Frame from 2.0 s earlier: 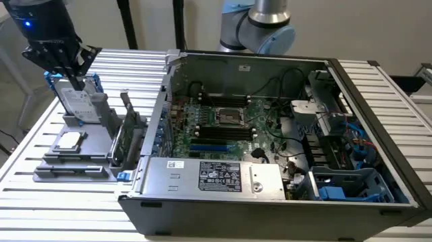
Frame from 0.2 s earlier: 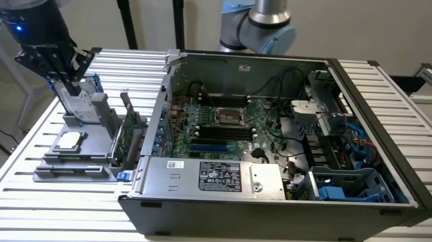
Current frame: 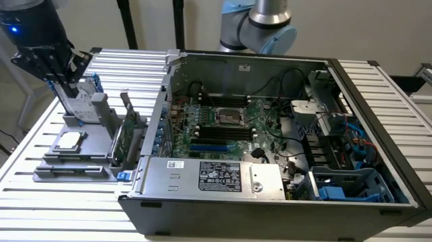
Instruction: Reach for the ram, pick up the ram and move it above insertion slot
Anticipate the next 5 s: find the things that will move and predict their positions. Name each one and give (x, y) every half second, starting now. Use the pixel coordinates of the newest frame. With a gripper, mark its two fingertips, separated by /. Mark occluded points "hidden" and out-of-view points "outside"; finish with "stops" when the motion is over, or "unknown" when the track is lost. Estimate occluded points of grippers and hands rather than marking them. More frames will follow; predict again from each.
gripper: (77, 95)/(77, 95) (72, 99)/(71, 99) (64, 103)/(64, 103) (57, 106)/(56, 106) (49, 109)/(49, 109) (44, 113)/(44, 113) stops

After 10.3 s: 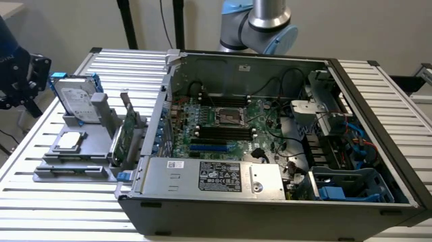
gripper: (39, 116)/(39, 116) (40, 117)/(39, 117) (40, 117)/(40, 118) (41, 118)/(41, 118) (41, 119)/(41, 119) (42, 119)/(42, 120) (42, 120)/(42, 120) (43, 120)/(42, 120) (45, 116)/(40, 125) (49, 115)/(40, 132) (51, 119)/(42, 136)

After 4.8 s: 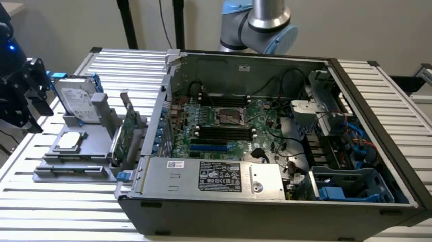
gripper: (50, 118)/(41, 134) (52, 122)/(43, 138) (53, 126)/(45, 142) (55, 129)/(47, 146) (57, 133)/(49, 150) (59, 136)/(51, 153) (62, 140)/(54, 156) (65, 143)/(58, 160) (67, 148)/(60, 164) (68, 152)/(61, 169) (70, 156)/(63, 172)

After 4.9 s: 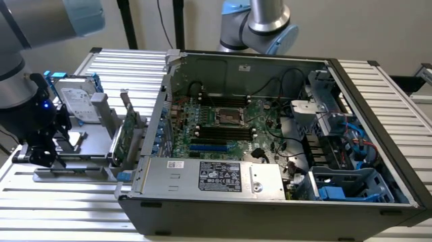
gripper: (70, 155)/(63, 172) (72, 158)/(65, 175) (73, 162)/(67, 178) (76, 164)/(69, 181) (77, 167)/(71, 183) (78, 168)/(72, 185) (77, 172)/(73, 182) (76, 176)/(75, 178) (76, 176)/(75, 177) (75, 175)/(75, 177) (74, 173)/(73, 174)

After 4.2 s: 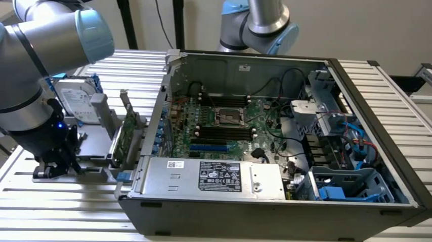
green RAM stick: (70, 171) (67, 168) (64, 164) (61, 161) (59, 156) (58, 149) (56, 142) (55, 135) (55, 127) (56, 119) (61, 112)
gripper: (76, 175)/(75, 177) (75, 174)/(74, 176) (73, 171)/(72, 173) (69, 166)/(69, 167) (65, 159)/(64, 161) (62, 152)/(62, 154) (64, 144)/(63, 146) (65, 135)/(64, 137) (68, 126)/(67, 128) (72, 118)/(71, 120) (79, 112)/(78, 113)

